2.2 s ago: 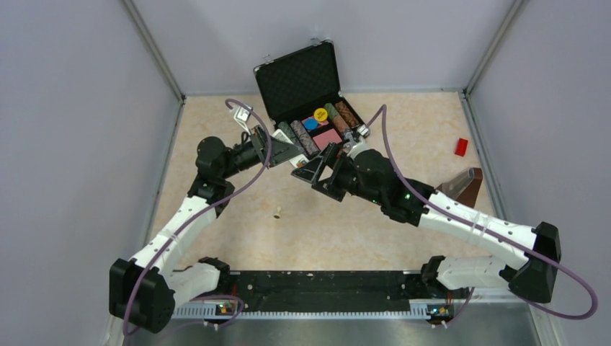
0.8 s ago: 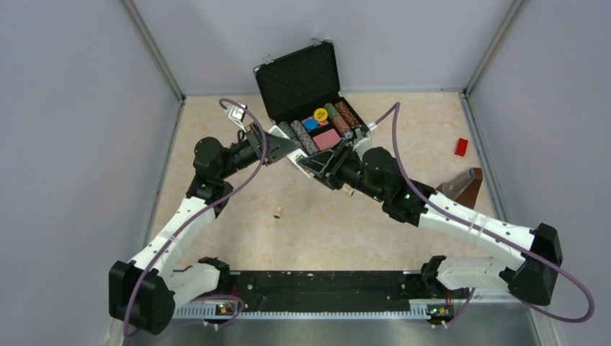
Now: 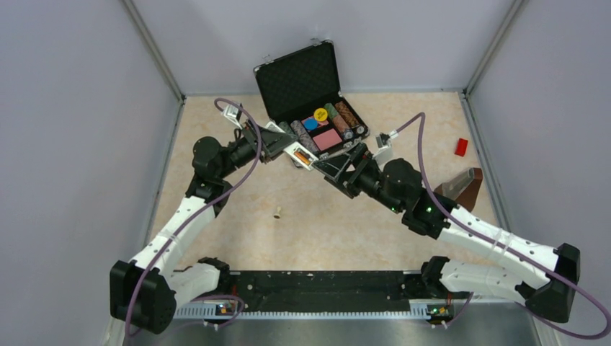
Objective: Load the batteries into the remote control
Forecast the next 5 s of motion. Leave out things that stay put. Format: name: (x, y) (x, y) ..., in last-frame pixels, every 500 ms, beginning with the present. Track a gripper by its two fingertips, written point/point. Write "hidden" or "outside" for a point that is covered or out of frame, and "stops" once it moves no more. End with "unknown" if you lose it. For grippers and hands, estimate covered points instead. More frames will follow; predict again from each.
white remote control: (291, 146) (283, 158) (289, 169) (295, 181) (302, 193) (310, 206) (314, 215) stops
small cream chess piece: hidden (347, 191) (347, 191) (346, 191) (346, 191) (346, 191) (346, 191) (345, 192) (344, 194) (339, 198) (332, 201)
robot's left gripper: (296, 137)/(296, 135) (283, 151)/(285, 149) (281, 154)/(283, 151) (284, 159)/(287, 157) (306, 185)/(309, 183) (313, 201)/(316, 199) (314, 211)/(320, 207) (301, 212)/(316, 205) (291, 208)/(308, 199) (301, 196)/(318, 187) (303, 189)/(319, 182)
robot's right gripper: (314, 163)/(325, 174) (349, 171)/(366, 177) (360, 185)/(373, 185) (358, 195)/(370, 192) (358, 192)/(366, 190) (360, 192)/(365, 191) (359, 192)/(364, 191) (356, 193)/(361, 192) (353, 192)/(358, 191) (354, 189)/(366, 190) (353, 190)/(365, 194)

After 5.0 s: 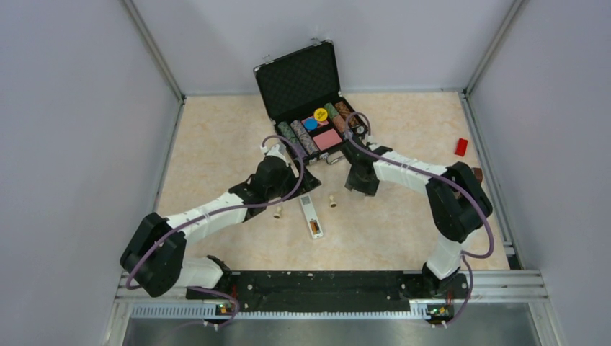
robot's left gripper: (303, 189)/(319, 182) (301, 187)/(318, 180) (299, 186)/(316, 179) (302, 188)/(319, 181) (315, 186)/(331, 179) (327, 186)/(338, 180) (334, 180)/(334, 180) (327, 176)/(327, 176) (323, 176)/(323, 176) stops
robot's right gripper: (353, 189)/(365, 193) (354, 191)/(364, 196) (356, 191)/(362, 194) (355, 191)/(360, 193) (346, 193)/(351, 194) (335, 192)/(339, 193) (330, 192)/(336, 192) (319, 192)/(331, 181) (324, 194)/(332, 179) (318, 191)/(323, 181) (319, 184)/(320, 181)

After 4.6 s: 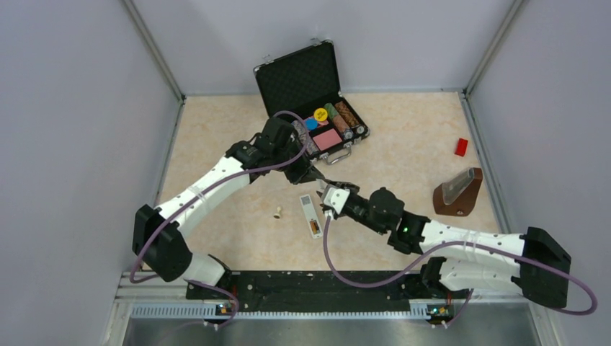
small white battery cover: (323, 183) (322, 183) (327, 184) hidden hidden hidden hidden hidden hidden (354, 205) (353, 204)
robot's left gripper: (322, 177)/(322, 177) (320, 179)/(321, 177) (302, 182)/(320, 170) (286, 192)/(306, 189) (293, 229)/(295, 229) (312, 235)/(314, 235) (322, 227)/(325, 227) (344, 210)/(347, 210) (306, 200)/(316, 206) (303, 209)/(309, 221) (308, 217)/(312, 231)
robot's right gripper: (317, 190)/(322, 180) (320, 182)/(320, 182) (328, 181)/(328, 181) (349, 201)/(349, 201) (358, 202)/(358, 202) (363, 200)/(363, 200) (367, 199)/(367, 199) (370, 200)/(370, 200) (365, 200)/(365, 200) (355, 202)/(355, 202) (354, 198)/(354, 198)

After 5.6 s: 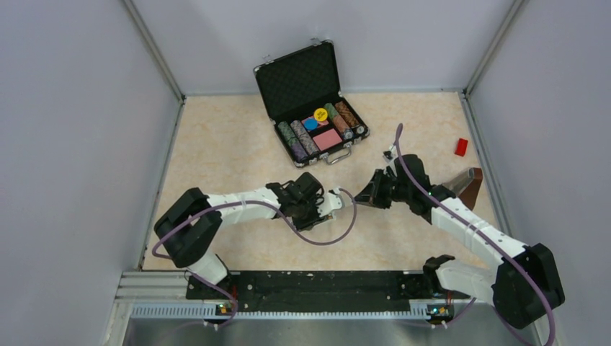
white remote control: (314, 221) (321, 214) (322, 210) stops
robot's left gripper: (307, 219)/(310, 228) (309, 210)/(311, 220) stops
robot's right gripper: (354, 200)/(354, 200) (346, 209)/(346, 209) (335, 200)/(335, 200) (333, 202)/(333, 202) stops

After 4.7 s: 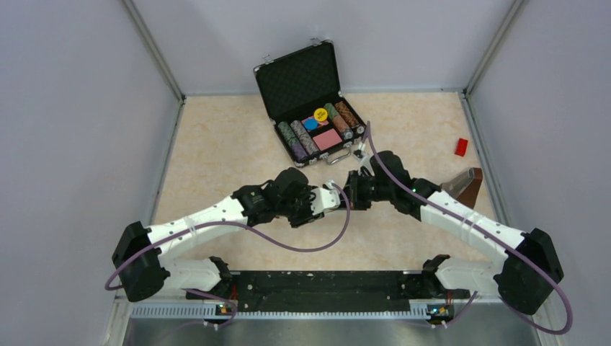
robot's right gripper: (332, 207)/(332, 207) (333, 205)/(335, 205) (334, 204)/(339, 205) (335, 204)/(344, 206) (336, 204)/(347, 205) (330, 205)/(339, 206) (332, 205)/(336, 205) (330, 206)/(333, 206) (326, 207)/(331, 208) stops

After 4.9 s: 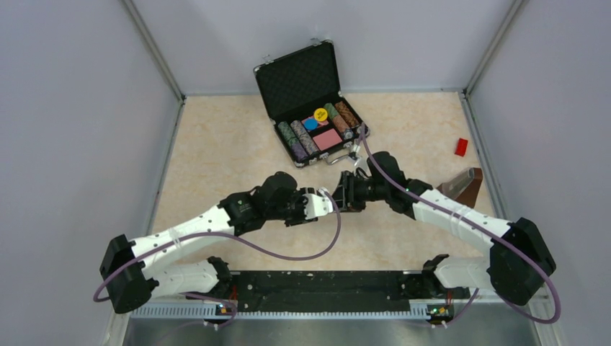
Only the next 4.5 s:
white remote control: (321, 207) (324, 206) (325, 205) (325, 206) (329, 211) (331, 212) (340, 204) hidden hidden (380, 194)
robot's left gripper: (310, 204)/(312, 216) (320, 202)/(321, 213) (322, 201)/(324, 212) (322, 201)/(323, 212) (320, 206)/(319, 219) (321, 205)/(319, 217) (326, 184)/(325, 216) (316, 165)/(328, 196) (297, 147)/(322, 170) (282, 144)/(311, 161)
robot's right gripper: (323, 208)/(328, 210) (320, 208)/(327, 209) (321, 206)/(333, 208) (327, 202)/(339, 205) (330, 207)/(339, 203) (331, 215)/(333, 214) (335, 214)/(338, 213) (384, 188)/(388, 188) (399, 189)/(403, 188) (383, 200)/(391, 197)

